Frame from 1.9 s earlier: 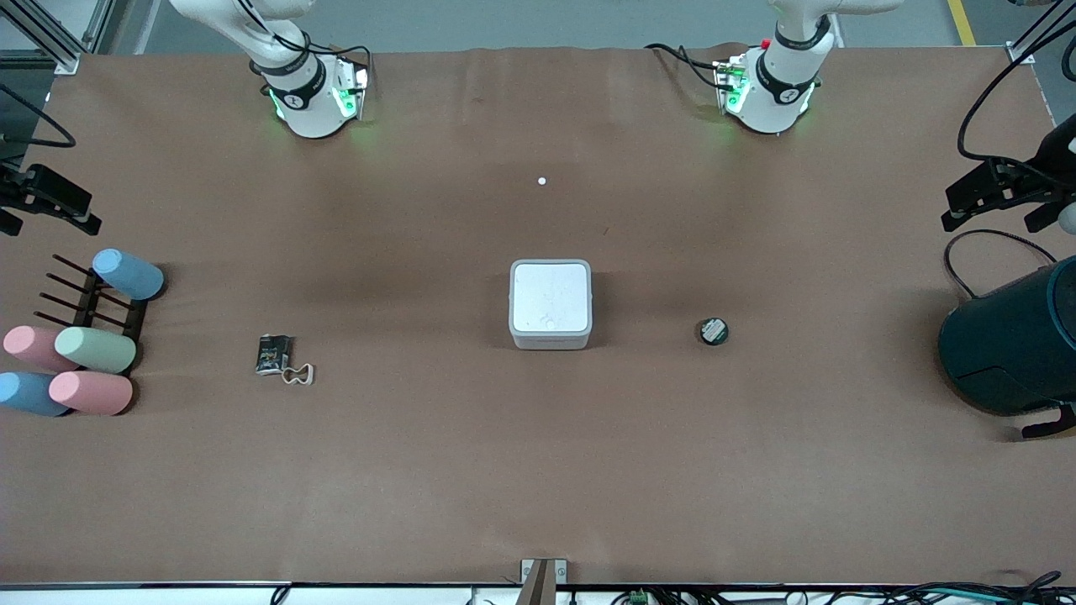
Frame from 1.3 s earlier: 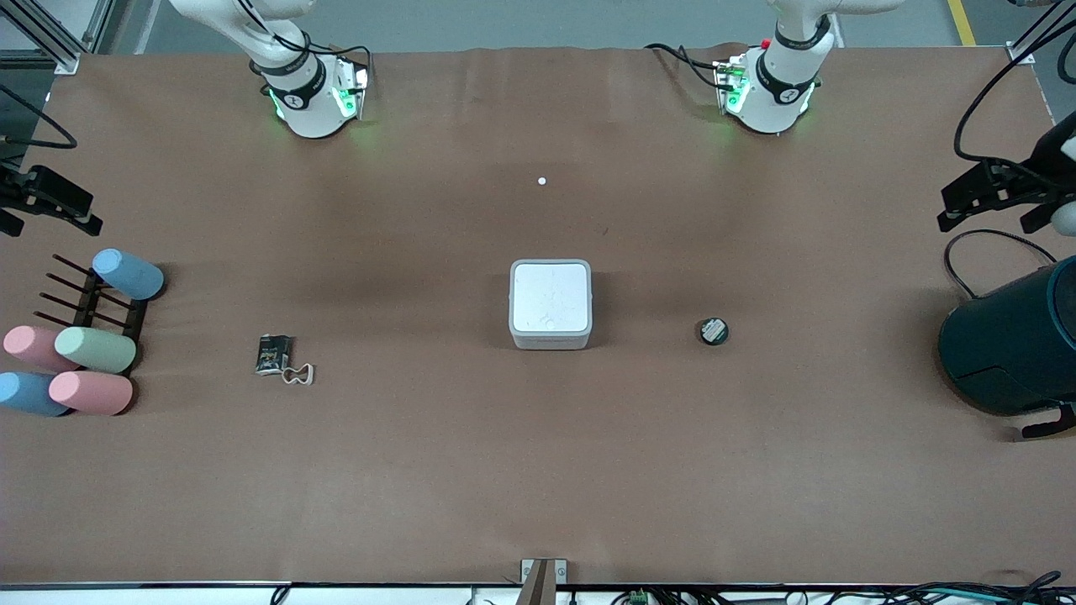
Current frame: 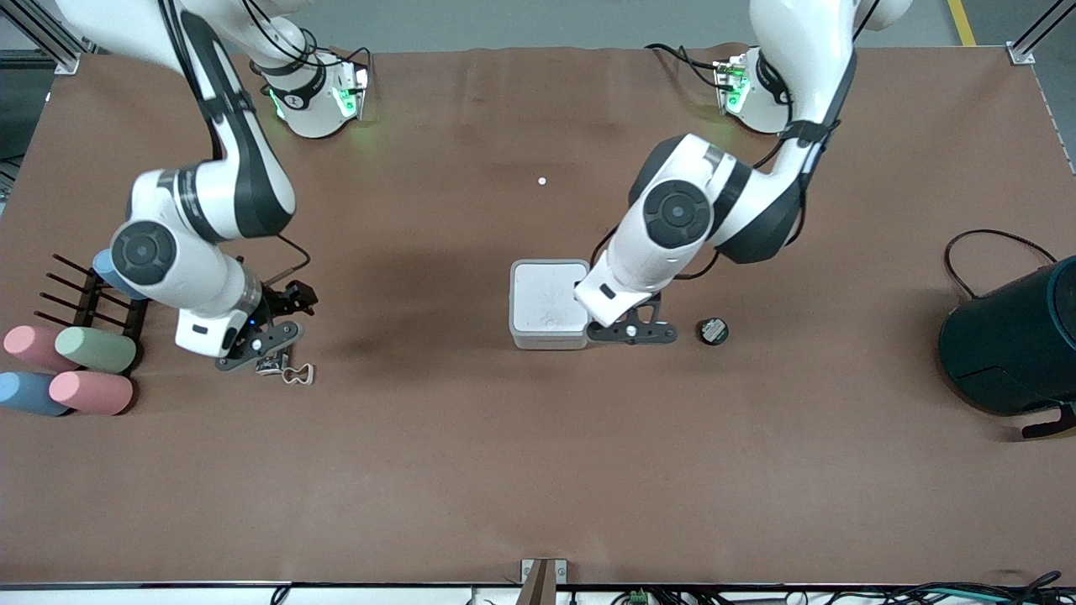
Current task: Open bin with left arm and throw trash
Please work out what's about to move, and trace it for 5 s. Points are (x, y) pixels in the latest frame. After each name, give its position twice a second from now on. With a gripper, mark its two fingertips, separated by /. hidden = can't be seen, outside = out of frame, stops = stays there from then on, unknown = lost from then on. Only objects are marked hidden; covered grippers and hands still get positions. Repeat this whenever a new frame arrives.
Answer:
white bin lid: (550, 297) (550, 297) (550, 297) (550, 293) (550, 257) stops
pale rubber band: (298, 375) (298, 375) hidden hidden hidden (325, 375) (377, 350) (462, 309) (530, 285) (550, 292) (552, 294)
robot's left gripper: (603, 308)/(603, 308) (571, 316)/(571, 317) (546, 324)/(547, 324) (548, 322)/(548, 322) (638, 327)/(643, 328) (676, 344)/(712, 344) (680, 345)/(725, 347) (697, 337)/(741, 338) (694, 332)/(737, 333) (699, 333)/(723, 333) (698, 332)/(724, 332)
robot's right gripper: (263, 334)/(308, 311) (281, 365)/(322, 342) (299, 373)/(337, 351) (304, 374)/(328, 360) (313, 370)/(315, 368) (316, 363)/(317, 363) (371, 348)/(372, 348) (467, 310)/(468, 310) (523, 282)/(524, 282) (537, 281)/(541, 282) (521, 282)/(555, 287)

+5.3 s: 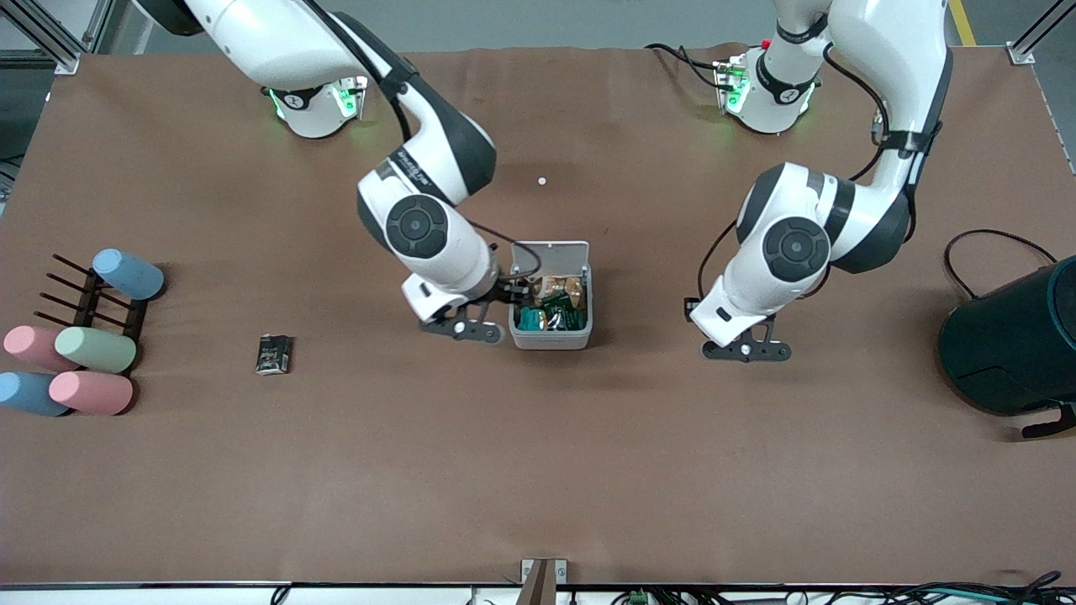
small black packet: (274, 353) (274, 353) (274, 353) (274, 353) (274, 353) (274, 353) (274, 353) (274, 353) (291, 350) (341, 341) (391, 332)
robot's left gripper: (698, 322)/(726, 323) (605, 306)/(633, 302) (564, 319)/(591, 314) (537, 307)/(564, 302) (534, 304)/(562, 300) (522, 305)/(569, 297) (610, 311)/(665, 303) (741, 287)/(805, 280) (861, 288)/(926, 275) (913, 272)/(983, 262) (904, 261)/(975, 252)
robot's right gripper: (481, 298)/(518, 303) (389, 329)/(429, 329) (329, 350)/(367, 339) (251, 353)/(292, 339) (238, 358)/(281, 347) (246, 361)/(288, 350) (251, 366)/(288, 356) (258, 366)/(289, 358) (263, 364)/(286, 358) (280, 362)/(304, 356) (368, 344)/(392, 343)

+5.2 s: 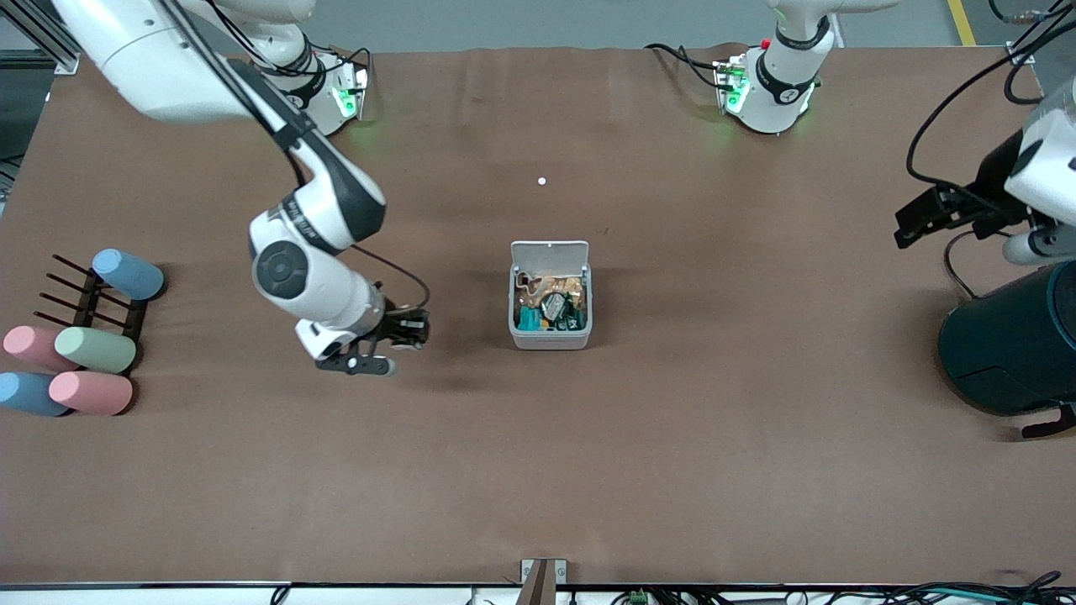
small black packet: (409, 329) (480, 310) (533, 301) stops
robot's left gripper: (901, 243)/(973, 234) (894, 217)/(965, 209) (896, 217)/(969, 213) (913, 209)/(987, 209) stops
robot's right gripper: (397, 337)/(422, 338) (468, 317)/(493, 322) (517, 303)/(541, 308) (517, 305)/(544, 311) (508, 308)/(552, 318) (462, 317)/(510, 327) (377, 322)/(428, 326) (278, 328)/(332, 325) (168, 297)/(228, 297) (91, 231)/(159, 236) (29, 192)/(103, 196)

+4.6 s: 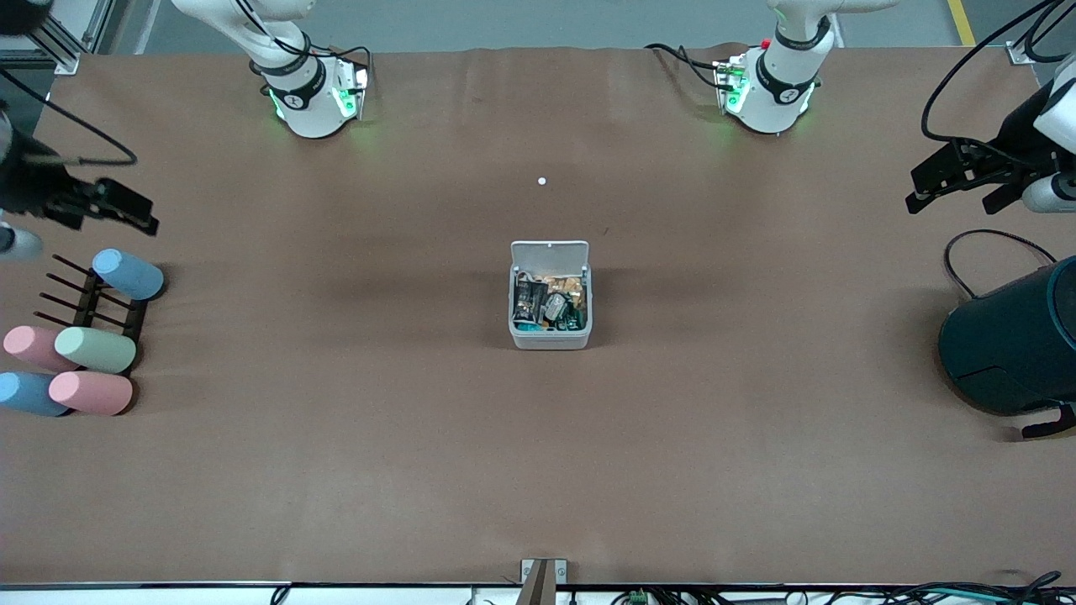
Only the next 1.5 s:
robot's right gripper: (85, 222)/(154, 227) (26, 193)/(100, 196) (57, 206)/(128, 209) (59, 209)/(128, 211)

